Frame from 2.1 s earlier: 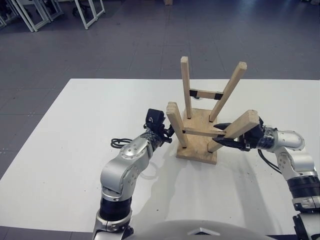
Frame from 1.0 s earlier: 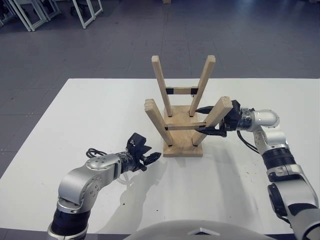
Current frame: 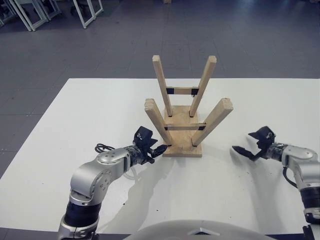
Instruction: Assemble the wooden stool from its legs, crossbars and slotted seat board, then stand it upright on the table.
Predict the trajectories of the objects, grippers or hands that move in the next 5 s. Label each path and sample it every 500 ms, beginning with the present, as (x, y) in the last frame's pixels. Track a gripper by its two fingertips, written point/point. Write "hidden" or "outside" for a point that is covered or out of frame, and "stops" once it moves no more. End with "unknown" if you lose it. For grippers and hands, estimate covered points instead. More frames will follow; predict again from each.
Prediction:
wooden stool: (183, 112) (185, 112) (185, 112) (186, 112) (186, 112) (186, 113) (186, 113) (182, 110) (155, 113) (161, 116) (166, 118)
left gripper: (167, 146)/(158, 140) (169, 149)/(159, 143) (167, 149)/(158, 144) (160, 152)/(151, 147) (163, 136)/(153, 131) (173, 108)/(162, 104) (182, 80)/(170, 77) (125, 0)/(106, 0) (92, 6)/(78, 8) (114, 55)/(101, 51) (137, 103)/(125, 94)
right gripper: (232, 146)/(248, 134) (226, 54)/(246, 59) outside (251, 58)/(275, 60) (241, 75)/(261, 75) (223, 105)/(238, 101) (205, 135)/(215, 127) (199, 136)/(211, 125) (168, 128)/(181, 109) (191, 121)/(202, 103) (215, 114)/(224, 98)

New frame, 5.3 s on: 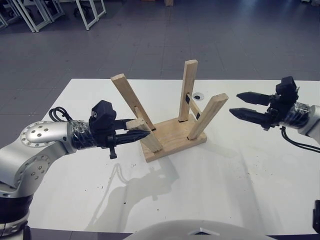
wooden stool: (170, 119) (171, 120) (174, 132) (177, 147) (177, 146) (177, 143) (178, 141) (179, 139) (183, 141) (186, 141) (185, 136)
left gripper: (150, 133)/(139, 120) (148, 130)/(139, 117) (146, 133)/(140, 119) (149, 124)/(144, 117) (145, 106)/(142, 106) (120, 130)/(114, 127) (131, 143)/(127, 137) (142, 155)/(139, 146) (142, 144)/(138, 139) (134, 120)/(130, 121) (127, 101)/(123, 102)
right gripper: (229, 110)/(237, 95) (213, 118)/(219, 103) (209, 129)/(215, 116) (213, 129)/(217, 128) (215, 116)/(217, 123) (230, 131)/(235, 130) (222, 143)/(227, 138) (214, 156)/(218, 146) (226, 145)/(230, 140) (240, 125)/(244, 127) (236, 112)/(239, 115)

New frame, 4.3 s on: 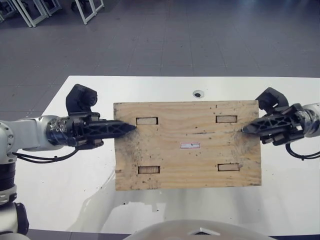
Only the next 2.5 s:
wooden stool: (186, 143) (185, 138) (184, 133) stops
left gripper: (137, 127)/(133, 128) (130, 109)/(126, 110) (123, 90)/(119, 91) (129, 87)/(122, 91) (138, 85)/(124, 91) (139, 77)/(118, 82)
right gripper: (241, 130)/(246, 131) (238, 117)/(241, 120) (234, 105)/(236, 108) (224, 94)/(235, 100) (215, 86)/(237, 93) (215, 81)/(238, 87)

